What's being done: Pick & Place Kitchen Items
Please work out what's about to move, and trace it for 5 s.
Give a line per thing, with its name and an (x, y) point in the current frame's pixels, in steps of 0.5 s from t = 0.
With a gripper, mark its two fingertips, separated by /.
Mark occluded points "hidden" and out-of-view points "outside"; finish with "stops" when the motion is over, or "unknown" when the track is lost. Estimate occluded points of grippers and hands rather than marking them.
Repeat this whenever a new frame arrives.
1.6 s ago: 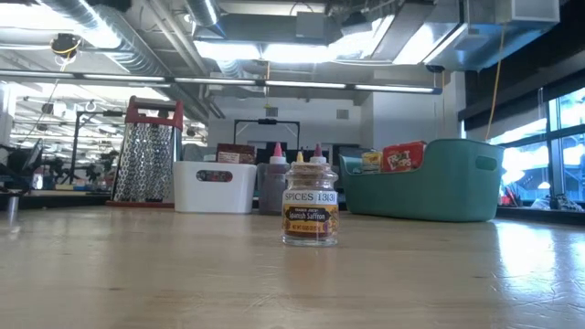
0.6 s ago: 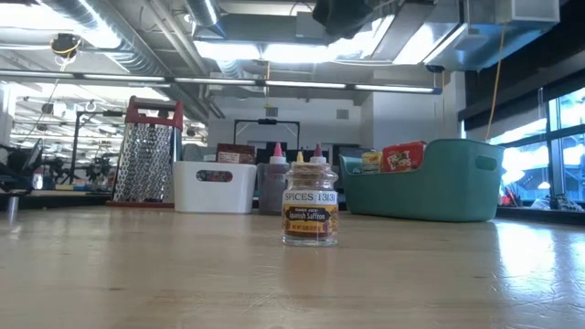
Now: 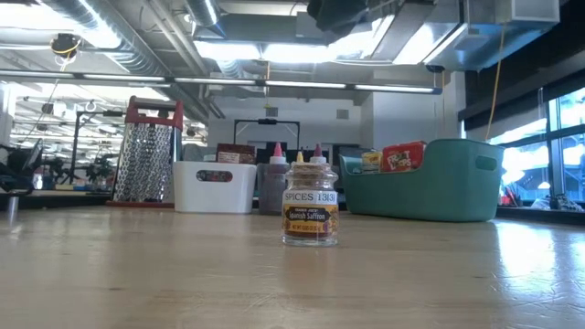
robot's left gripper: outside outside outside outside outside outside outside outside outside (21, 71)/(6, 55) (161, 41)/(147, 27)
robot's right gripper: outside/(320, 11) outside/(324, 2) outside outside outside outside/(311, 10) outside/(312, 10) outside/(312, 10) outside outside outside

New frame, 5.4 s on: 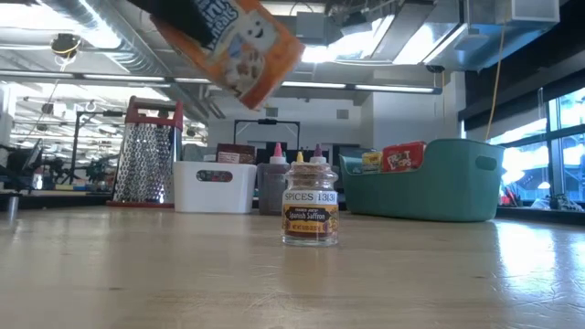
orange Mini Wheats cereal box: (226, 35) (246, 20) (264, 6) (267, 6) (265, 8) (320, 8) (390, 8) (460, 7) (454, 40) (448, 72) (394, 100)
robot's left gripper: (220, 45)/(210, 41) (240, 29)/(236, 26) (250, 16)/(247, 11) (253, 15)/(249, 9) (252, 16)/(248, 10) (250, 21)/(244, 13) (244, 32)/(236, 28) (224, 53)/(215, 49) (214, 62)/(205, 59) (222, 69)/(217, 69) (222, 90)/(216, 95)
robot's right gripper: outside outside outside outside outside outside (311, 21)/(306, 34) (427, 5)/(428, 5) outside (431, 48)/(444, 51) (374, 81)/(386, 80)

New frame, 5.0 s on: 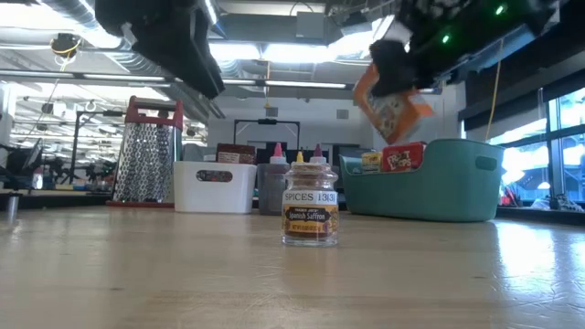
orange Mini Wheats cereal box: (394, 100) (388, 129) (387, 130) (386, 131) (386, 131) (388, 132) (390, 135) (390, 138) (391, 141) (393, 143) (394, 145)
robot's left gripper: (222, 90)/(216, 95) (220, 99)/(212, 107) stops
robot's right gripper: (374, 81)/(386, 80) (371, 112)/(382, 110) (369, 117)/(379, 115) (369, 117)/(379, 114) (368, 115)/(378, 113) (372, 114)/(383, 111) (373, 123)/(382, 120) (371, 132)/(381, 130) (369, 134)/(382, 132) (373, 138)/(385, 135) (380, 146)/(392, 141)

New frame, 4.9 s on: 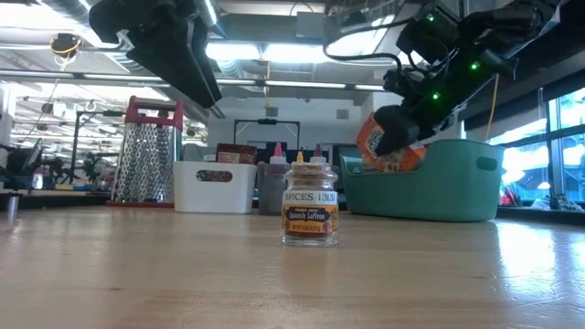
orange Mini Wheats cereal box: (394, 144) (396, 146) (398, 148) (402, 146) (408, 143) (411, 143) (413, 142) (415, 142) (415, 142) (415, 143) (415, 149)
robot's right gripper: (379, 145)/(391, 140) (385, 152)/(396, 147) (389, 159)/(403, 153) (390, 156)/(405, 148) (391, 148)/(406, 138) (396, 151)/(410, 140) (390, 139)/(407, 128) (396, 130)/(411, 117) (385, 101)/(401, 91) (407, 73)/(427, 73) (414, 89)/(436, 85)

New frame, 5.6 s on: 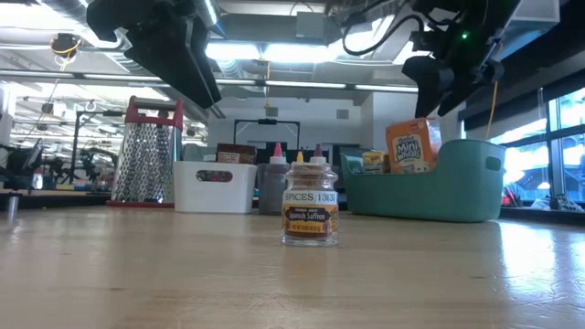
orange Mini Wheats cereal box: (414, 155) (416, 159) (418, 167) (418, 173) (418, 173) stops
robot's right gripper: (420, 110)/(442, 104) (423, 112)/(445, 107) (435, 131)/(456, 122) (427, 124)/(447, 115) (425, 118)/(445, 109) (440, 103)/(465, 98) (438, 116)/(463, 112) (439, 136)/(464, 131) (441, 138)/(465, 134) (427, 108)/(450, 109) (410, 73)/(422, 86)

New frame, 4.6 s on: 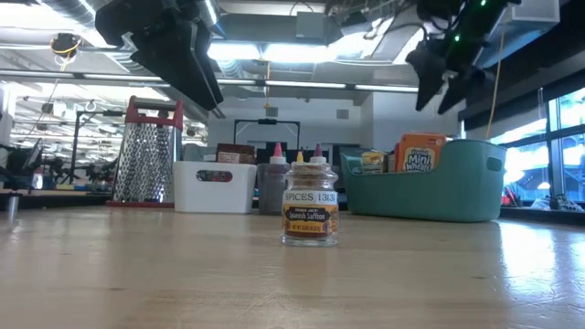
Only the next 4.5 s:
robot's left gripper: (220, 102)/(213, 109) (208, 111)/(197, 114) (196, 110)/(178, 111) (266, 135)/(233, 153) (307, 153)/(271, 158) (328, 148)/(299, 152) (332, 164)/(301, 166) (327, 184)/(293, 187) (335, 180)/(304, 180) (336, 194)/(304, 195)
robot's right gripper: (421, 102)/(443, 104) (408, 59)/(418, 77) outside/(419, 10) outside/(406, 21) outside outside stops

